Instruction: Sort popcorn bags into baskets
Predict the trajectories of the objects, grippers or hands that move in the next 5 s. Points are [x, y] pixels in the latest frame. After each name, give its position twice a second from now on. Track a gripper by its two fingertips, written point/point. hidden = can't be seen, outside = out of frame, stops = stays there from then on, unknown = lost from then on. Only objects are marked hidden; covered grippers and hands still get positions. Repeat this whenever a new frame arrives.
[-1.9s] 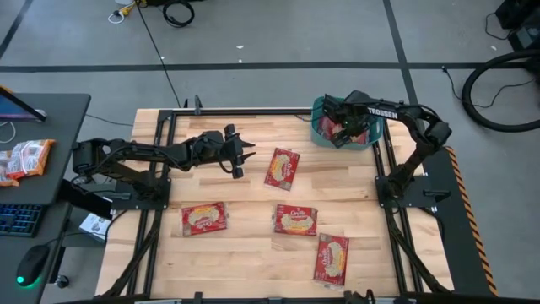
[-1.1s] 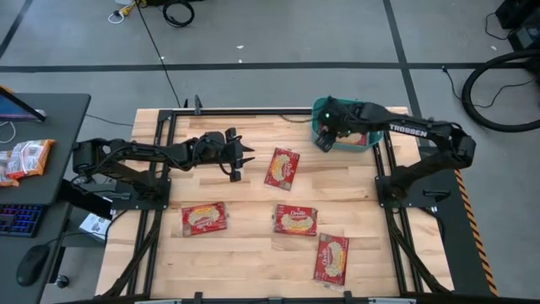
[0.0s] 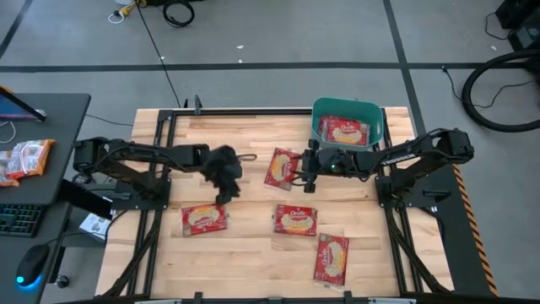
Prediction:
red popcorn bag: [204, 219] [204, 219] [207, 218] [225, 196] [242, 174] [241, 174] [241, 174] [241, 173] [247, 173] [254, 174] [257, 176]
robot's left gripper: [241, 190]/[241, 196] [227, 201]/[229, 208] [214, 220]/[215, 226] [246, 189]/[246, 197] [230, 181]/[230, 189] [221, 180]/[222, 188] [222, 181]/[222, 188] [222, 182]/[223, 184] [227, 181]/[227, 181] [238, 180]/[238, 180] [243, 178]/[243, 178]
robot's right gripper: [289, 170]/[290, 159] [289, 176]/[290, 164] [289, 175]/[290, 164] [289, 175]/[290, 164] [290, 177]/[291, 166] [290, 178]/[291, 166] [290, 178]/[291, 166] [290, 178]/[291, 166] [283, 184]/[284, 173] [263, 190]/[263, 179] [257, 184]/[259, 174]

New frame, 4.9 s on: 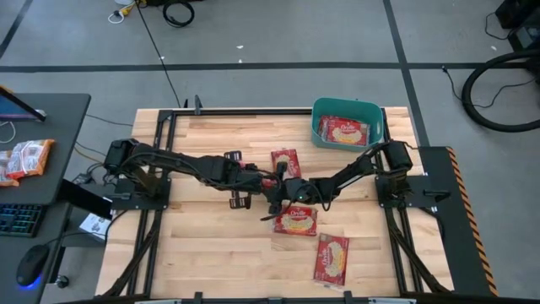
red popcorn bag: [257, 176] [257, 176] [263, 171] [273, 150] [298, 134] [327, 120] [339, 124] [342, 128] stops
robot's left gripper: [243, 179]/[243, 179] [245, 177]/[245, 177] [245, 169]/[246, 176] [253, 155]/[254, 162] [254, 148]/[255, 155] [245, 145]/[247, 153] stops
robot's right gripper: [256, 187]/[258, 177] [259, 180]/[260, 177] [268, 174]/[269, 173] [280, 156]/[280, 154] [304, 134]/[304, 133] [334, 125]/[334, 124] [347, 132]/[348, 130] [348, 137]/[349, 135] [349, 145]/[351, 137] [355, 140]/[359, 132] [347, 141]/[351, 133]

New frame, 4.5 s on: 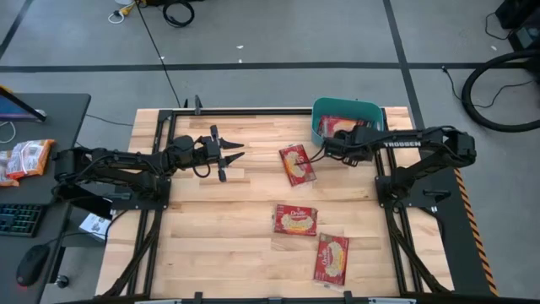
red popcorn bag: [297, 165] [297, 165] [297, 165] [296, 168] [293, 184] [291, 198] stops
red popcorn bag: [295, 220] [295, 220] [295, 220] [295, 220] [295, 223] [296, 237] stops
robot's left gripper: [244, 146]/[246, 153] [244, 146]/[246, 153] [245, 146]/[246, 153] [245, 146]/[246, 153] [241, 142]/[243, 149] [247, 160]/[248, 166] [262, 176]/[261, 183] [266, 185]/[264, 190] [267, 186]/[265, 191] [269, 181]/[266, 186] [271, 188]/[267, 192]
robot's right gripper: [355, 140]/[359, 132] [347, 141]/[351, 133] [305, 174]/[308, 165] [295, 169]/[298, 161] [292, 193]/[292, 185] [297, 192]/[296, 183] [302, 191]/[302, 182] [303, 193]/[302, 183] stops

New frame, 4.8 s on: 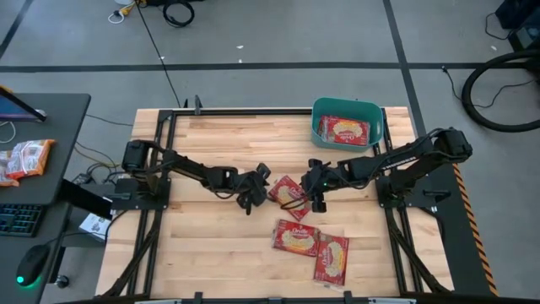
red popcorn bag: [291, 198] [292, 198] [294, 198] [297, 193] [298, 188] [298, 186] [296, 189] [311, 174] [332, 150] [350, 130] [350, 129]
robot's left gripper: [269, 185]/[266, 189] [272, 189]/[268, 193] [272, 194]/[271, 195] [279, 184]/[279, 184] [284, 180]/[284, 180] [285, 180]/[285, 180] [286, 188]/[286, 189] [277, 173]/[276, 179] [266, 158]/[265, 164] [264, 163]/[263, 170] [264, 163]/[263, 170]
robot's right gripper: [300, 195]/[300, 186] [300, 195]/[299, 186] [300, 195]/[300, 186] [294, 199]/[294, 189] [290, 200]/[291, 190] [291, 195]/[294, 186] [300, 192]/[302, 189] [314, 181]/[314, 180] [332, 152]/[333, 150] [351, 133]/[351, 132] [346, 135]/[347, 130]

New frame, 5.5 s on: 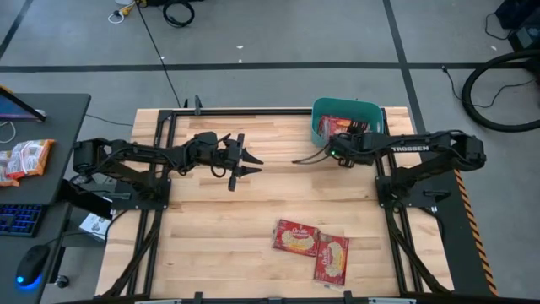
red popcorn bag: [296, 237] [296, 237] [296, 237] [296, 237] [296, 237] [290, 236] [283, 191] stops
robot's left gripper: [264, 164]/[263, 170] [264, 164]/[263, 170] [263, 169]/[262, 176] [264, 169]/[262, 176] [263, 169]/[262, 176] [262, 186]/[260, 192] [261, 188]/[260, 194] [260, 186]/[259, 192] [260, 195]/[258, 200] [264, 194]/[262, 205] [264, 191]/[263, 197]
robot's right gripper: [346, 143]/[350, 130] [346, 137]/[350, 125] [339, 146]/[344, 134] [310, 199]/[309, 185] [301, 238]/[297, 225] [292, 242]/[289, 231] [277, 202]/[278, 191] [294, 197]/[296, 186] [297, 198]/[300, 187] [294, 202]/[297, 191] [292, 206]/[295, 194]

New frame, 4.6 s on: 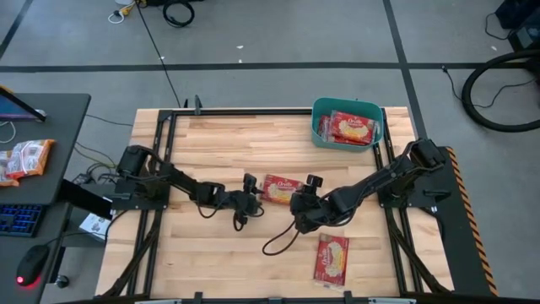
red popcorn bag: [282, 190] [281, 189] [282, 188] [284, 187] [283, 187] [284, 188] [285, 190] [289, 196] [290, 198] [313, 186] [336, 161]
robot's left gripper: [265, 193]/[262, 203] [263, 191]/[262, 196] [265, 192]/[265, 192] [269, 196]/[269, 196] [262, 188]/[260, 196] [262, 189]/[262, 191] [267, 192]/[267, 193] [273, 195]/[273, 195] [274, 194]/[274, 195] [275, 192]/[274, 196] [263, 181]/[262, 184]
robot's right gripper: [294, 203]/[296, 192] [292, 206]/[294, 195] [284, 212]/[286, 200] [284, 211]/[287, 199] [283, 211]/[285, 200] [283, 214]/[284, 202] [283, 214]/[284, 202] [286, 211]/[287, 199] [292, 205]/[293, 201] [311, 191]/[311, 190] [333, 165]/[334, 163]

